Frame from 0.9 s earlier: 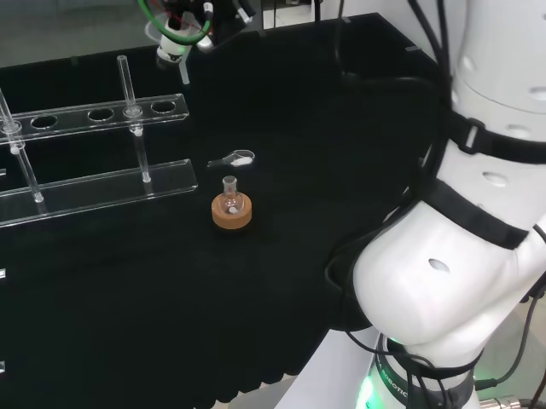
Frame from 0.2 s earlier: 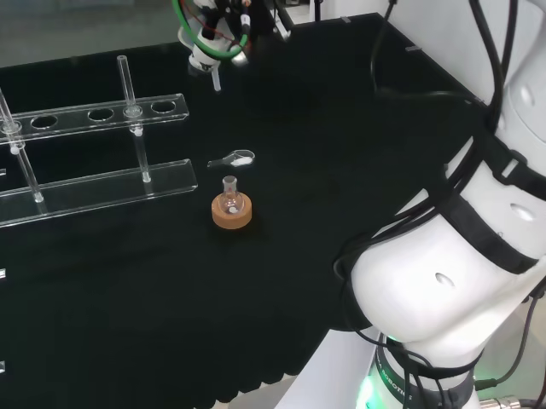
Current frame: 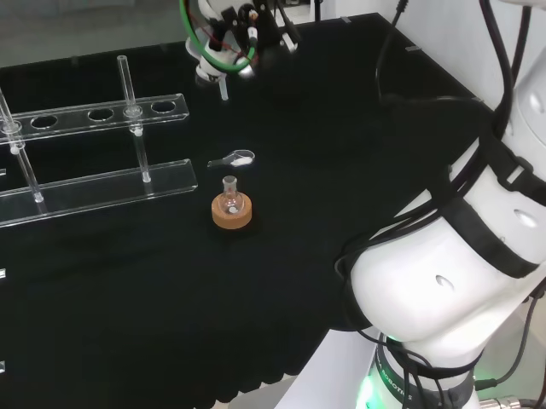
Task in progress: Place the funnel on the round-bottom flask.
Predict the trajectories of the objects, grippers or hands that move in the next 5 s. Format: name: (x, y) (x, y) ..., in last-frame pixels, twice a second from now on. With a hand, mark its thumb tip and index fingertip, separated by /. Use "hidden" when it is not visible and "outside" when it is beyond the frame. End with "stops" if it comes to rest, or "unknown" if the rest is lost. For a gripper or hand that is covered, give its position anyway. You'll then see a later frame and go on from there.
translucent plastic funnel: (213, 60) (220, 87) (218, 106) (222, 125) (225, 136) (226, 140) (226, 144) (224, 146) (221, 148) (223, 152) (226, 158)
five-fingered robot hand: (201, 80)/(220, 62) (207, 107)/(226, 89) (206, 126)/(224, 107) (209, 146)/(228, 127) (213, 156)/(231, 138) (213, 159)/(232, 142) (214, 162)/(232, 145) (211, 163)/(229, 147) (207, 165)/(226, 150) (210, 169)/(229, 154) (213, 176)/(232, 159)

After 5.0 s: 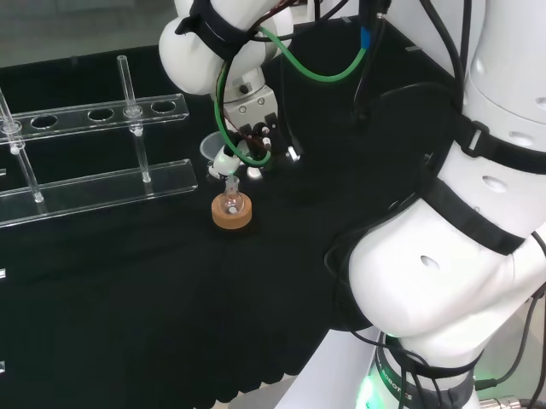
five-fingered robot hand: (213, 176)/(232, 159) (212, 179)/(231, 163) (212, 181)/(231, 164) (212, 181)/(231, 164) (217, 180)/(235, 164) (215, 182)/(234, 166) (213, 184)/(232, 168) (209, 183)/(234, 167) (205, 180)/(237, 165) (206, 165)/(248, 152) (214, 132)/(271, 122)

